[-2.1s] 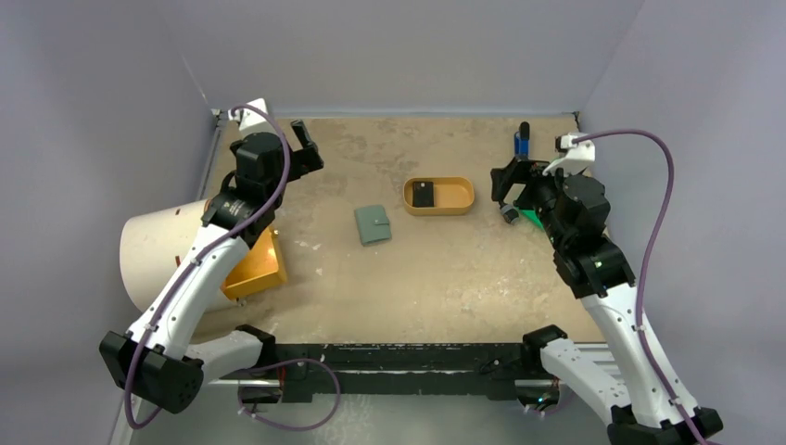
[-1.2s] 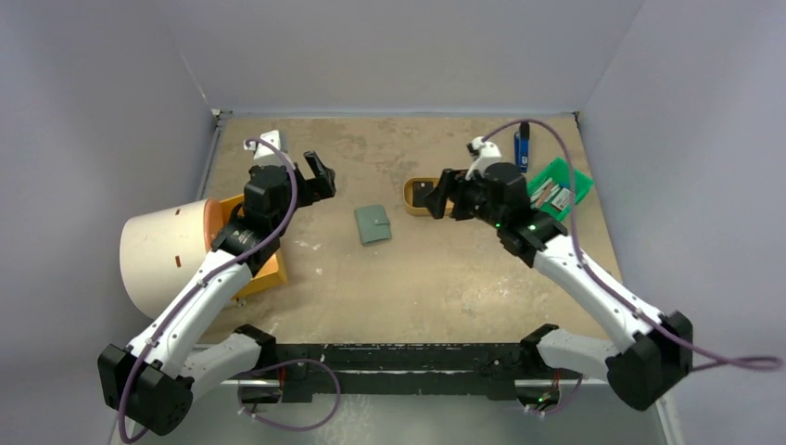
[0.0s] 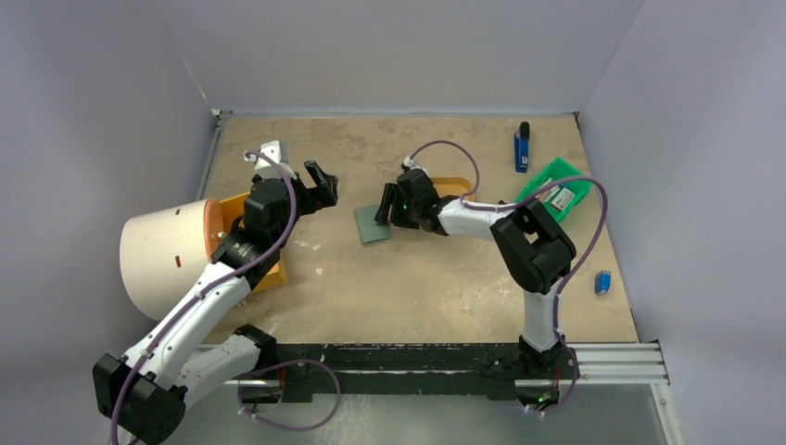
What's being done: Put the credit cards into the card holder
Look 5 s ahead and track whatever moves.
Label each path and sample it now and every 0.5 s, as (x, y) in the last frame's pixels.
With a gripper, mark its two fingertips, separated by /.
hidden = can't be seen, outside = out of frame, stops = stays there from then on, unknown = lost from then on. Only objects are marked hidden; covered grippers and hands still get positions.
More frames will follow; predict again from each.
green card holder: (372, 224) (371, 224) (387, 244) (415, 271) (415, 272) (412, 272) stops
robot's left gripper: (302, 185)/(336, 178) (301, 185)/(335, 178) (330, 194)/(362, 192) (369, 239)/(400, 240) (374, 250)/(402, 249) (364, 257)/(388, 256) (377, 257)/(396, 255) (387, 264)/(398, 261) (389, 261)/(391, 261) (388, 252)/(396, 249) (400, 257)/(401, 257)
robot's right gripper: (376, 218)/(395, 221) (379, 224)/(387, 225) (398, 245)/(401, 245) (426, 274)/(430, 274) (422, 266)/(434, 268) (411, 257)/(419, 258) (413, 245)/(426, 244) (407, 269)/(419, 266) (409, 264)/(422, 260) (410, 255)/(426, 251) (411, 257)/(426, 254)

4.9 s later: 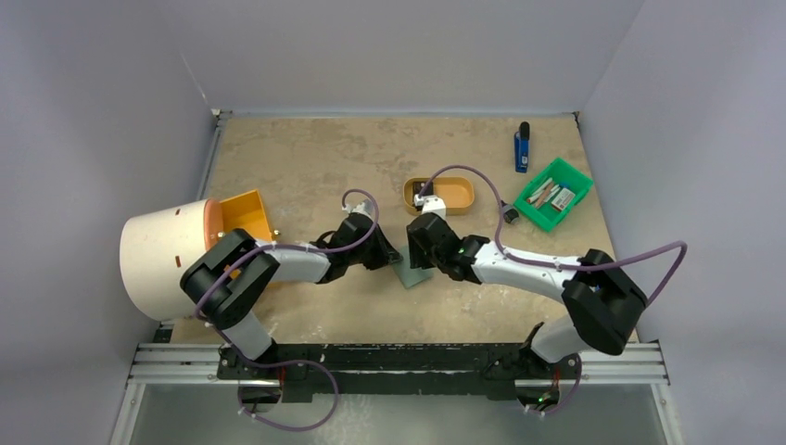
robot's right gripper: (411, 255)/(426, 252) (408, 261)/(424, 257) (410, 259)/(424, 256) (411, 258)/(422, 256) (412, 258)/(421, 255) (415, 256)/(419, 255) (418, 260)/(421, 259) (435, 257)/(437, 257) (422, 256)/(446, 255) (421, 263)/(433, 261) (432, 256)/(432, 256)

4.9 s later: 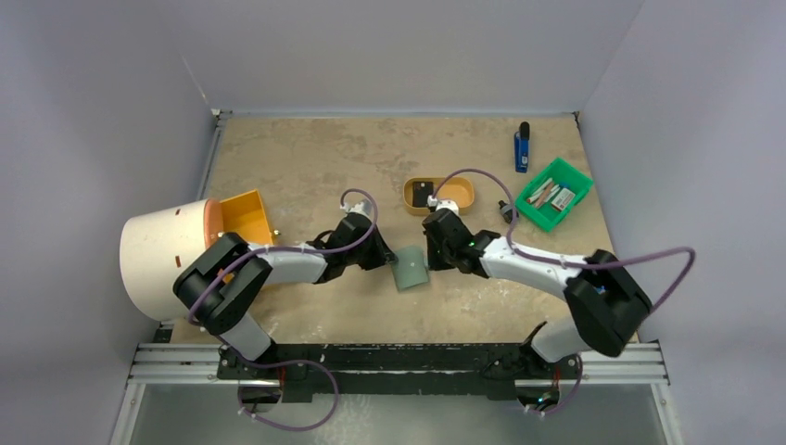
robot's left gripper: (393, 258)/(395, 257) (383, 261)/(404, 255) (383, 250)/(405, 245) (395, 255)/(409, 254) (394, 255)/(395, 255) (383, 254)/(384, 254) (377, 258)/(378, 257) (370, 260)/(377, 259) (366, 246)/(384, 242) (395, 246)/(399, 246) (385, 262)/(386, 262)
robot's right gripper: (432, 260)/(432, 260) (431, 262)/(431, 262) (423, 260)/(423, 259) (423, 258)/(423, 258) (427, 263)/(427, 263) (435, 277)/(451, 277) (405, 263)/(419, 263) (407, 261)/(420, 263) (409, 265)/(421, 266) (409, 265)/(421, 266) (417, 265)/(429, 267)

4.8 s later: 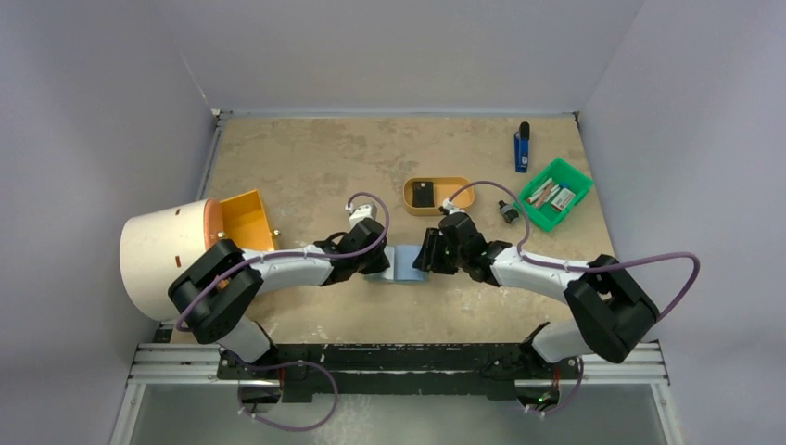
robot's left gripper: (386, 262)/(387, 262) (386, 261)/(387, 261) (387, 260)/(388, 260) (387, 260)/(388, 260) (388, 259)/(389, 259) (390, 259)/(391, 259) (391, 259)/(392, 258) (380, 255)/(394, 253) (389, 253)/(408, 252) (393, 255)/(399, 255) (393, 254)/(394, 254)
robot's right gripper: (414, 264)/(426, 266) (419, 266)/(431, 268) (416, 266)/(427, 268) (407, 260)/(420, 261) (402, 259)/(416, 261) stops

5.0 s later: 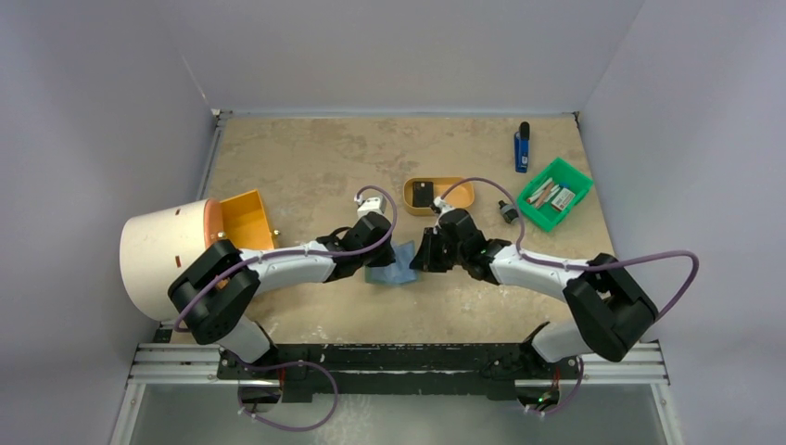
green card holder: (392, 264) (398, 265) (402, 266) (403, 266) stops
robot's left gripper: (393, 254)/(394, 254) (395, 254)/(396, 254) (400, 253)/(401, 253) (400, 253)/(401, 253) (392, 253)/(400, 251) (386, 253)/(393, 252) (381, 247)/(386, 246) (409, 249)/(410, 248) (410, 250)/(410, 250) (399, 259)/(400, 259) (393, 237)/(394, 237)
robot's right gripper: (410, 265)/(413, 265) (402, 264)/(416, 263) (394, 272)/(405, 273) (399, 270)/(399, 270) (403, 265)/(403, 265) (414, 270)/(414, 270) (424, 277)/(424, 277) (427, 274)/(437, 275) (412, 264)/(421, 264) (415, 275)/(422, 275) (423, 198)/(439, 197)

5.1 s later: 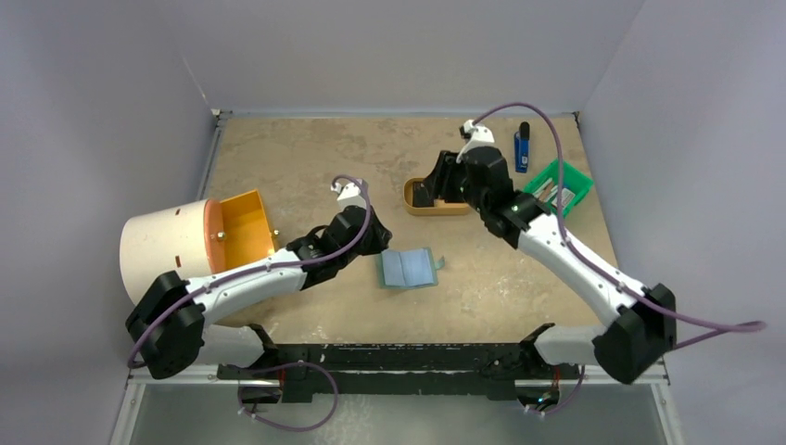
black credit card: (422, 194) (422, 194) (422, 194) (423, 194) (427, 194) (429, 193) (430, 191) (427, 188) (422, 220) (417, 255) (413, 264)
robot's left gripper: (389, 234)/(390, 234) (378, 237)/(380, 237) (373, 244)/(381, 243) (374, 245)/(381, 244) (374, 246)/(381, 245) (374, 246)/(381, 245) (374, 246)/(380, 245) (372, 245)/(378, 244) (367, 241)/(382, 239) (371, 263)/(384, 262) (367, 268)/(374, 268)
robot's right gripper: (426, 181)/(443, 181) (428, 182)/(447, 188) (424, 186)/(443, 192) (426, 190)/(438, 194) (432, 191)/(437, 193) (437, 189)/(437, 189) (439, 185)/(439, 185) (434, 181)/(434, 181) (428, 188)/(428, 188) (424, 251)/(424, 251) (417, 255)/(417, 255)

